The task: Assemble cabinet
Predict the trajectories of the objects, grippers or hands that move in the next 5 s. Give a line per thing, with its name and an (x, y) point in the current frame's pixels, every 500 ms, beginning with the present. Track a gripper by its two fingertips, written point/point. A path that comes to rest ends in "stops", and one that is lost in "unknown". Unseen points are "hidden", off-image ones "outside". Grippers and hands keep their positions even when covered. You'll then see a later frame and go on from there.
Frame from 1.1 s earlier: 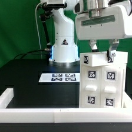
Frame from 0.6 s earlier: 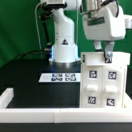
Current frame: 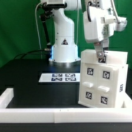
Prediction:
white cabinet top: (104, 58) (107, 58) stops
white cabinet body with doors: (103, 86) (107, 86) (108, 86) stops
gripper: (106, 54)/(102, 57) (109, 54)/(104, 58) (109, 53)/(104, 59) (112, 46)/(106, 50) (107, 45)/(112, 47) (102, 47)/(124, 45) (97, 49)/(126, 44) (98, 49)/(126, 45) (101, 51)/(122, 45) (103, 55)/(115, 50) (100, 59)/(111, 54)

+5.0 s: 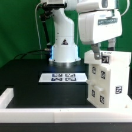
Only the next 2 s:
gripper: (100, 59)/(111, 54) (100, 58)/(109, 54) (97, 58)/(112, 54) (96, 57)/(115, 54) (97, 56)/(118, 54)

